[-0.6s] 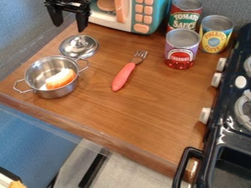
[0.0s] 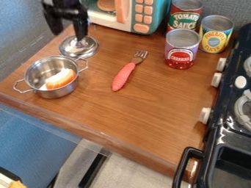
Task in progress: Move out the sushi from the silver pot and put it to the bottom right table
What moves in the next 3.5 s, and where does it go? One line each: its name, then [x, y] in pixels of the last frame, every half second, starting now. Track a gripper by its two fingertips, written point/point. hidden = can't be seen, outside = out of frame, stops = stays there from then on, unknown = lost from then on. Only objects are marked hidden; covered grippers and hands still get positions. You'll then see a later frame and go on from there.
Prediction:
orange and white sushi: [60, 79] [60, 80] [61, 80] [61, 76] [70, 71] [96, 76] [126, 105] [141, 119]
black robot gripper: [57, 35]/[80, 40] [55, 53]/[75, 59] [54, 71]/[70, 79] [53, 71]/[67, 79] [62, 63]/[76, 71] [86, 68]/[102, 77] [119, 97]/[135, 109] [133, 109]/[152, 124]

